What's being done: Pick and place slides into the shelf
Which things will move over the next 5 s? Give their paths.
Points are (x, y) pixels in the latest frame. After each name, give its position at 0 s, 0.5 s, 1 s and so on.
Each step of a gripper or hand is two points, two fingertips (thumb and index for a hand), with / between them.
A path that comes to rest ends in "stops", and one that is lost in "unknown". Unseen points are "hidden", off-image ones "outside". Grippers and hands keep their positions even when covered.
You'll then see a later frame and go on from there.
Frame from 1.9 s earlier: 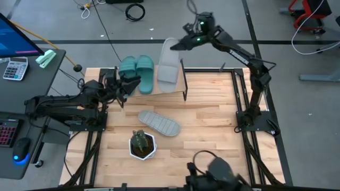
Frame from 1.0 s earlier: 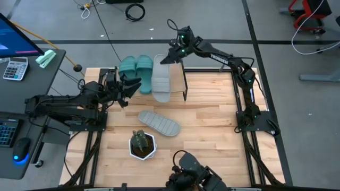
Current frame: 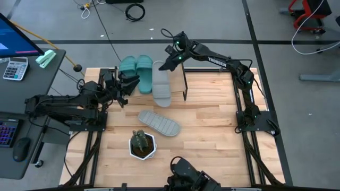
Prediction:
human hand: outside outside outside outside outside outside outside (181, 181)/(181, 170) (184, 181)/(185, 169) (188, 181)/(191, 170) (187, 181)/(190, 170)
robot's right gripper: (159, 69)/(160, 68) (161, 69)/(161, 68) (161, 69)/(162, 68) (160, 70)/(161, 68) (160, 71)/(162, 67) (160, 70)/(163, 65) (160, 71)/(163, 64) (160, 71)/(162, 63) (162, 67)/(163, 59) (170, 68)/(171, 60) (169, 69)/(170, 61)

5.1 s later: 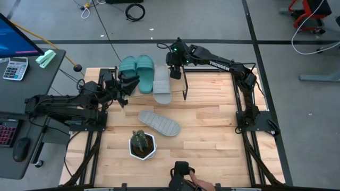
robot's right gripper: (169, 69)/(170, 61) (169, 70)/(170, 62) (166, 71)/(167, 64) (166, 69)/(168, 61) (177, 77)/(179, 70) (198, 97)/(201, 93) (191, 116)/(194, 114) (182, 120)/(185, 116) (178, 125)/(181, 122) (170, 129)/(172, 125) (170, 133)/(170, 132)

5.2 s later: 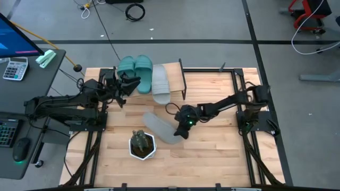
light grey slide sandal: (163, 128) (190, 135) (208, 105) (211, 75) (210, 66) (206, 67) (201, 68) (195, 69) (188, 67) (184, 64) (182, 64)
robot's left gripper: (141, 78)/(140, 81) (140, 78)/(139, 81) (138, 73)/(138, 76) (140, 69)/(141, 71) (159, 63)/(162, 64) (164, 63)/(167, 60) (169, 71)/(172, 64) (168, 72)/(171, 65) (169, 71)/(171, 65) (169, 67)/(170, 66) (168, 63)/(168, 62)
robot's right gripper: (175, 135)/(176, 134) (204, 139)/(204, 137) (221, 117)/(221, 116) (224, 87)/(225, 86) (225, 73)/(226, 72) (223, 71)/(224, 69) (215, 71)/(215, 69) (213, 70)/(213, 69) (205, 67)/(206, 66) (203, 66)/(203, 65) (208, 68)/(211, 60)

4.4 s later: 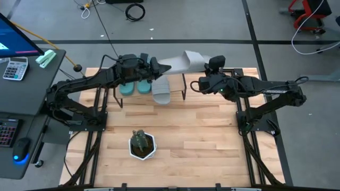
light grey slide sandal: (185, 64) (183, 64) (179, 68) (172, 86) (169, 96) (170, 95) (171, 94) (173, 81) (177, 77) stops
robot's left gripper: (169, 69)/(171, 66) (168, 64)/(169, 63) (162, 64)/(162, 64) (157, 81)/(157, 81) (156, 85)/(156, 86) (156, 84)/(156, 85) (157, 84)/(157, 85) (160, 74)/(161, 78) (159, 69)/(160, 72) stops
robot's right gripper: (203, 66)/(203, 65) (205, 68)/(207, 62) (216, 71)/(223, 62) (204, 84)/(207, 78) (190, 91)/(190, 87) (178, 95)/(178, 89) (172, 97)/(172, 93) (173, 81)/(174, 80) (178, 76)/(180, 76) (177, 77)/(179, 77) (174, 78)/(176, 78)

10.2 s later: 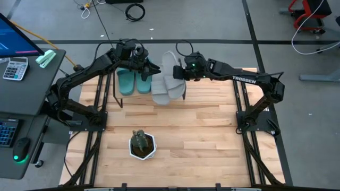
robot's right gripper: (173, 75)/(175, 76) (173, 76)/(177, 76) (172, 75)/(180, 74) (173, 75)/(182, 73) (175, 76)/(184, 72) (177, 75)/(186, 71) (185, 72)/(192, 69) (189, 79)/(189, 79) (186, 86)/(186, 86) (183, 89)/(183, 89) (193, 87)/(196, 86)

